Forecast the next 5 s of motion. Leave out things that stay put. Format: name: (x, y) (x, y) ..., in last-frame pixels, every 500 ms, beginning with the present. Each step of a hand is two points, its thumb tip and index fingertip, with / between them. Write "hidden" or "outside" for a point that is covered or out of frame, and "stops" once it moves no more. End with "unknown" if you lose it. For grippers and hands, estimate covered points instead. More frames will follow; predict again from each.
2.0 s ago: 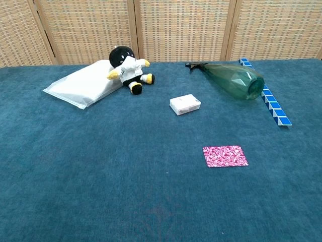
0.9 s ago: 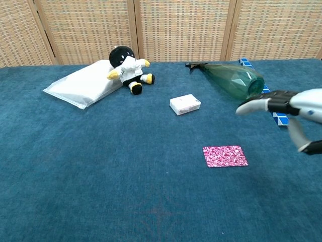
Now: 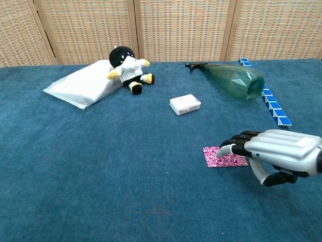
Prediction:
pink patterned playing card: (225, 156) (236, 158) (257, 154) (272, 149) (281, 147) (281, 147) hidden (281, 147) stops
pink patterned playing card: (225, 156) (229, 158) (235, 155) (235, 156) (235, 156) (235, 156) (236, 161) (248, 187) (250, 193) stops
five-fingered robot hand: (251, 158)/(218, 155) (265, 164)/(233, 166) (287, 159)/(254, 160) (302, 154)/(269, 156) (307, 138)/(272, 140) (277, 136)/(243, 140) (271, 160)/(240, 164) (290, 189)/(252, 191) (273, 169)/(239, 143) (251, 165)/(225, 133) (235, 169)/(213, 135)

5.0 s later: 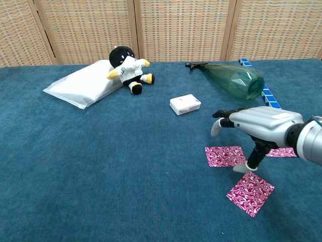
pink patterned playing card: (226, 156) (226, 156) (226, 156) (226, 156) (226, 156) (226, 156) (227, 157) (228, 158) (226, 157) (235, 175) (246, 185)
five-fingered robot hand: (235, 169)/(213, 135) (227, 163)/(215, 140) (225, 163)/(214, 141) (224, 166)/(214, 144) (225, 168)/(215, 145) (225, 168)/(214, 146) (226, 169)/(215, 146) (227, 170)/(216, 148) (228, 169)/(215, 146) (241, 190)/(220, 164) (251, 199)/(228, 174)

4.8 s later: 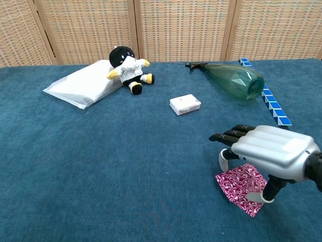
pink patterned playing card: (242, 182) (250, 189) (258, 192) stops
five-fingered robot hand: (248, 197)/(225, 171) (257, 204)/(232, 178) (266, 208)/(240, 184) (272, 208)/(237, 175) (273, 187)/(238, 151) (274, 163)/(251, 132) (276, 157)/(261, 132) (280, 159)/(266, 135) (280, 160)/(267, 137) stops

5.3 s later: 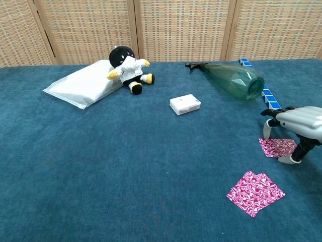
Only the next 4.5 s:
pink patterned playing card: (281, 148) (282, 148) (282, 149) (283, 144) (270, 159) (265, 180) (261, 188) (260, 189) (258, 190) (257, 191)
five-fingered robot hand: (279, 160)/(267, 138) (280, 160)/(267, 139) (280, 159)/(267, 139) (282, 155)/(269, 134) (273, 172)/(253, 148) (268, 194)/(248, 170) (264, 202)/(245, 179) (264, 205)/(242, 179) (264, 206)/(237, 177) (291, 163)/(263, 116)

